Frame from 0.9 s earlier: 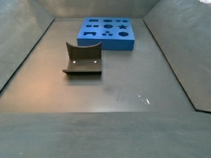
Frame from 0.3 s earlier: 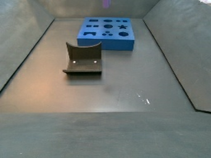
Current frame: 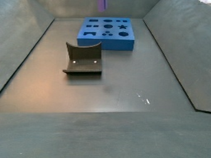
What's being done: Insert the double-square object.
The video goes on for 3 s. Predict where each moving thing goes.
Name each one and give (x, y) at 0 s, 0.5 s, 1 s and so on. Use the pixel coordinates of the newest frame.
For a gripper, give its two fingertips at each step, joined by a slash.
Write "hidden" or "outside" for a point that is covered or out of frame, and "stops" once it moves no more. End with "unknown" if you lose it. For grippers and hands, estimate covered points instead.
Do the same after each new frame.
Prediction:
purple double-square object: (103, 5) (102, 5) (97, 6) (95, 8) (93, 11) (93, 13) (92, 15)
robot gripper: outside outside outside (91, 3)/(92, 1) (89, 9)/(90, 7) (88, 12)/(89, 10) (87, 15)/(88, 13)

